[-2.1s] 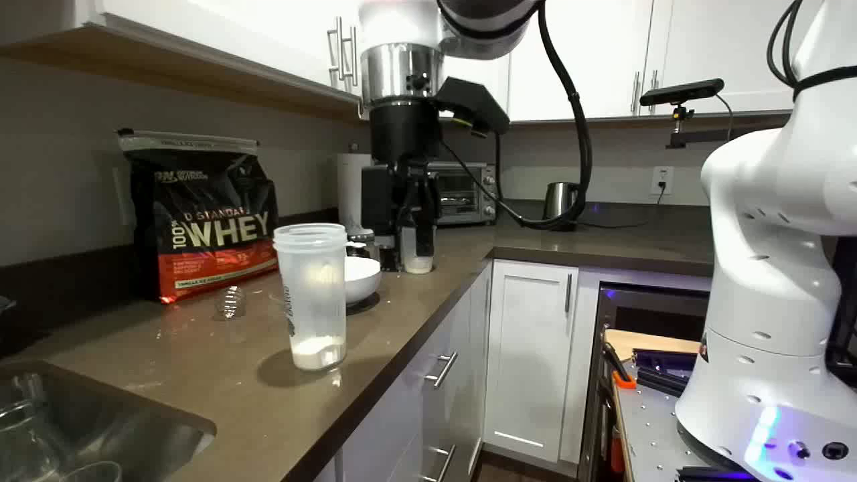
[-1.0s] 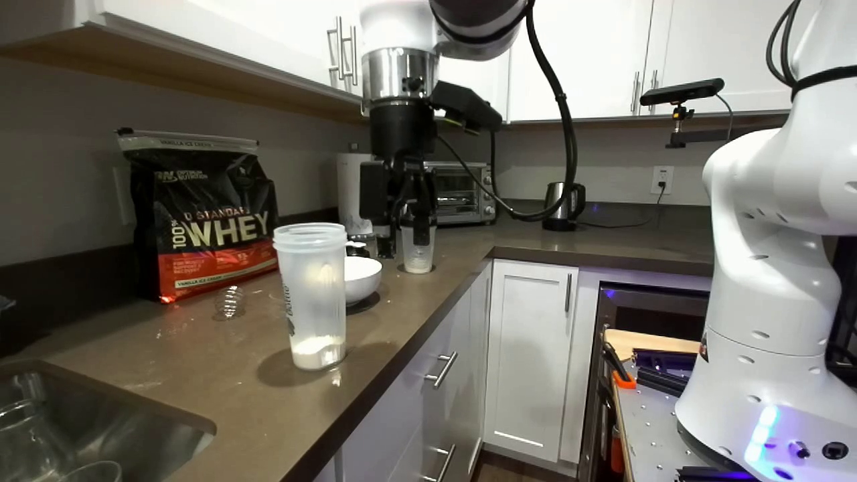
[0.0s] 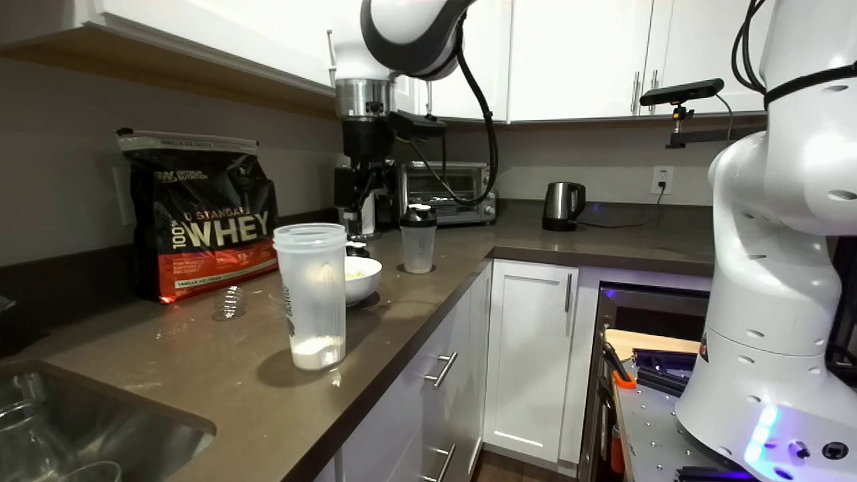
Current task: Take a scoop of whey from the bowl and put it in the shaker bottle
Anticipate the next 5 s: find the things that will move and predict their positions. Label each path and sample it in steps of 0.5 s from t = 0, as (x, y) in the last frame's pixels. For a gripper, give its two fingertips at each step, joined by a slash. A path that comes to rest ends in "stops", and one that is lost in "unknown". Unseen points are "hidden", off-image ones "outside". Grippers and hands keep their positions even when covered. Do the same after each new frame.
gripper: (384, 222)/(357, 234) (371, 226)/(354, 240) (367, 226)/(351, 240) (358, 225)/(343, 240) (347, 229)/(338, 246) (334, 228)/(324, 246) (334, 226)/(328, 248) (341, 224)/(334, 247) (340, 225)/(330, 248) (348, 231)/(340, 256) (360, 227)/(353, 253)

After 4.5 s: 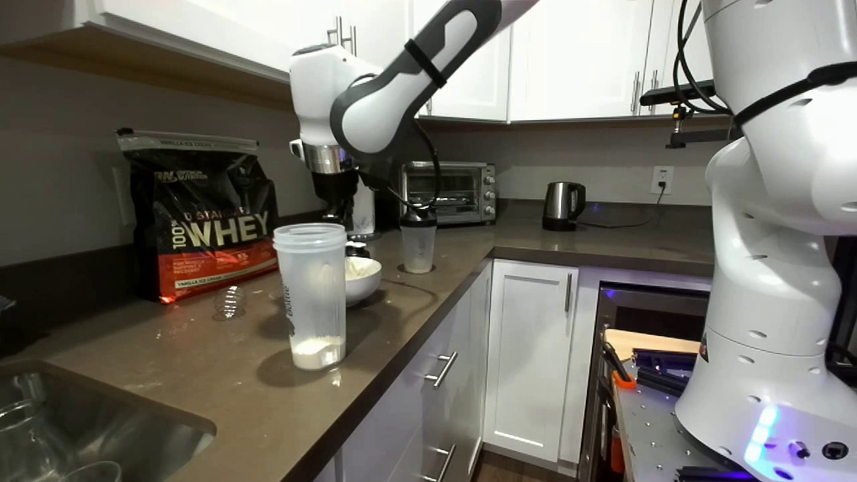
small plastic scoop: (329, 270) (337, 268) (344, 265) (339, 266) (335, 266) (338, 265) (348, 260) (347, 259) (352, 260) stops
gripper: (349, 231)/(341, 255) (360, 227)/(353, 253) (355, 228)/(348, 255) (348, 234)/(338, 259) (332, 228)/(317, 253) (345, 228)/(333, 253) (358, 225)/(347, 252) (351, 224)/(339, 251) (358, 227)/(347, 254) (368, 227)/(357, 253) (370, 238)/(360, 257)

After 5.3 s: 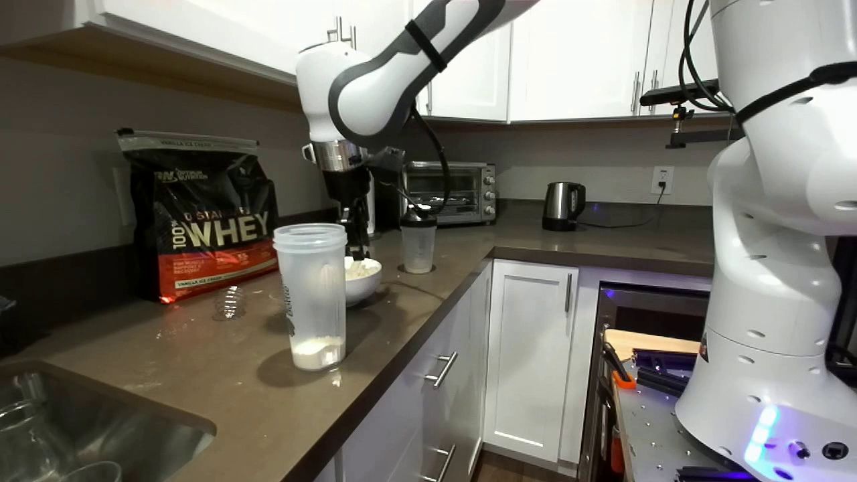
small plastic scoop: (356, 266) (356, 267) (356, 268) (355, 268) (355, 268) (355, 267) (353, 264) (347, 261) (342, 261) stops
gripper: (365, 245)/(360, 259) (364, 247)/(362, 260) (362, 251)/(362, 261) (357, 258)/(357, 263) (359, 260)/(359, 263) (362, 259)/(362, 264) (360, 256)/(360, 257) (352, 249)/(352, 250) (346, 244)/(345, 245) stops

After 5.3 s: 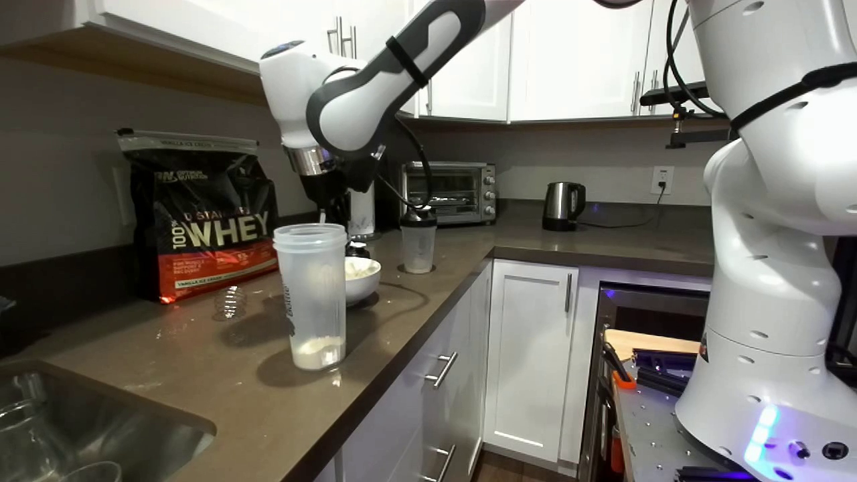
gripper: (346, 244)/(345, 246) (336, 248)/(335, 249) (336, 255)/(335, 256) (337, 262)/(336, 264) (337, 270)/(336, 271) (343, 269)/(343, 270) (348, 272)/(348, 273) stops

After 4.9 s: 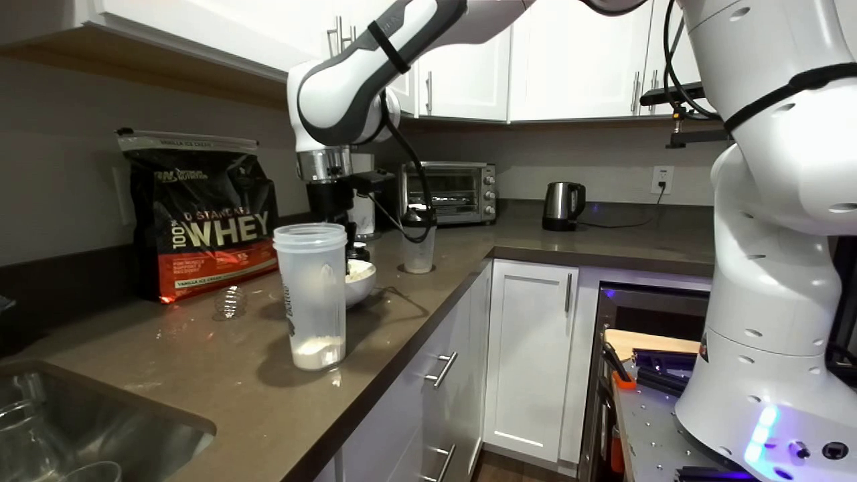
small plastic scoop: (335, 274) (336, 273) (335, 272) (334, 269) (333, 261) (336, 255) (339, 255) (343, 258) (349, 263) stops
gripper: (344, 277)/(343, 278) (345, 277)/(344, 277) (344, 276)/(343, 276) (344, 273)/(343, 274) (341, 262)/(340, 262) (340, 250)/(339, 251) (348, 246)/(348, 246) (349, 246)/(349, 247) (356, 247)/(355, 248) (360, 251)/(359, 252) (357, 255)/(357, 256)

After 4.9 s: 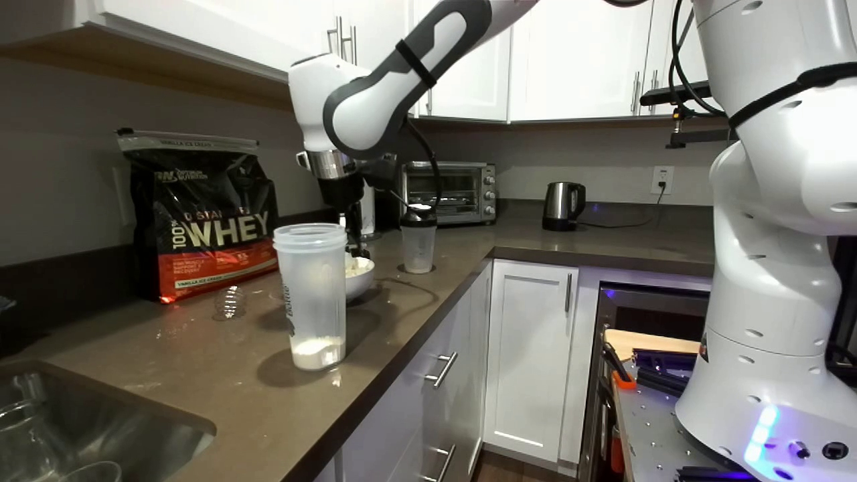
gripper: (358, 254)/(358, 255) (353, 262)/(353, 263) (351, 267)/(350, 268) (350, 270)/(350, 271) (353, 269)/(353, 270) (352, 270)/(351, 271) (349, 274)/(348, 274) (350, 273)/(349, 274) (354, 270)/(353, 270) (352, 260)/(351, 261) (349, 256)/(348, 256)

